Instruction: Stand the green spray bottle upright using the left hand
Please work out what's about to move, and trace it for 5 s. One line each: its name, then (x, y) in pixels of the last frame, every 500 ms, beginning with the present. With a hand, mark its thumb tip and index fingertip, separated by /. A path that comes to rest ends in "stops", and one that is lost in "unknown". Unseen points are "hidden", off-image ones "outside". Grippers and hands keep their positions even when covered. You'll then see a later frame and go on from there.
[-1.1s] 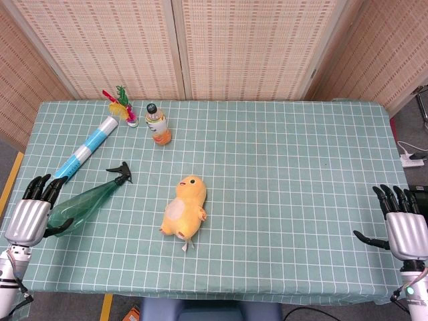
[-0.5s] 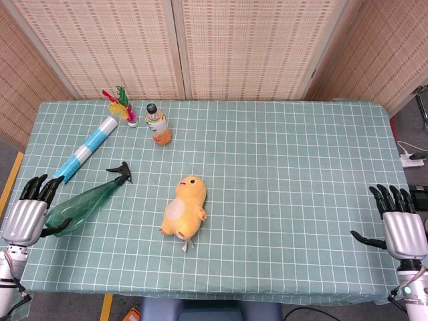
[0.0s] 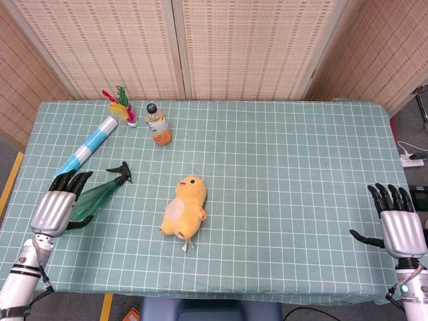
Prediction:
green spray bottle: (85, 202) (85, 202) (85, 202) (85, 202) (85, 202) (85, 202) (85, 202) (86, 203) (88, 190) (90, 174) (91, 162)
left robot hand: (93, 216)/(92, 172) (111, 195)/(106, 160) (122, 195)/(111, 159) (127, 196)/(117, 160) (124, 193)/(113, 159) (120, 192)/(109, 164) (117, 191)/(107, 168) (115, 190)/(106, 170) (114, 181)/(104, 158) (105, 168)/(94, 146) (92, 155)/(82, 139)

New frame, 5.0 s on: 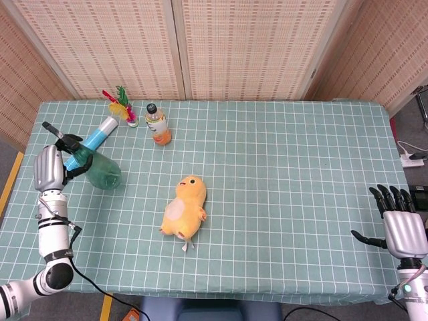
left robot hand: (92, 155)/(82, 139) (89, 159)/(79, 142) (94, 163)/(84, 142) (97, 164)/(87, 142) (98, 165)/(88, 142) (100, 167)/(90, 144) (100, 169)/(88, 145) (100, 173)/(84, 144) (102, 186)/(82, 149) (90, 188)/(67, 151) (67, 187)/(49, 154)

